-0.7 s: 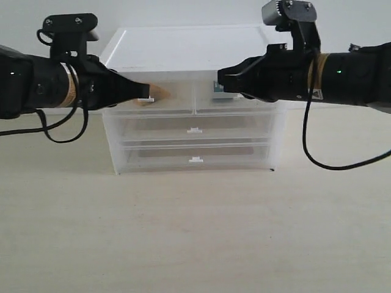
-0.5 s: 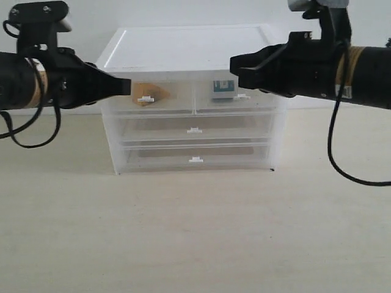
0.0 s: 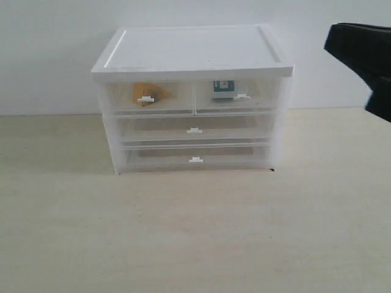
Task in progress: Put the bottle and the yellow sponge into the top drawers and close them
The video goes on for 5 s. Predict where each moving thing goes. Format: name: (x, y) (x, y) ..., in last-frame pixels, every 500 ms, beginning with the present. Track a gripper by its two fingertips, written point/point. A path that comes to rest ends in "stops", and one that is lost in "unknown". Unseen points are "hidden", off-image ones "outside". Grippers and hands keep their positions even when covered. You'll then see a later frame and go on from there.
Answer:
robot's right gripper: (336, 30)/(336, 30) outside outside outside outside outside outside outside outside outside outside

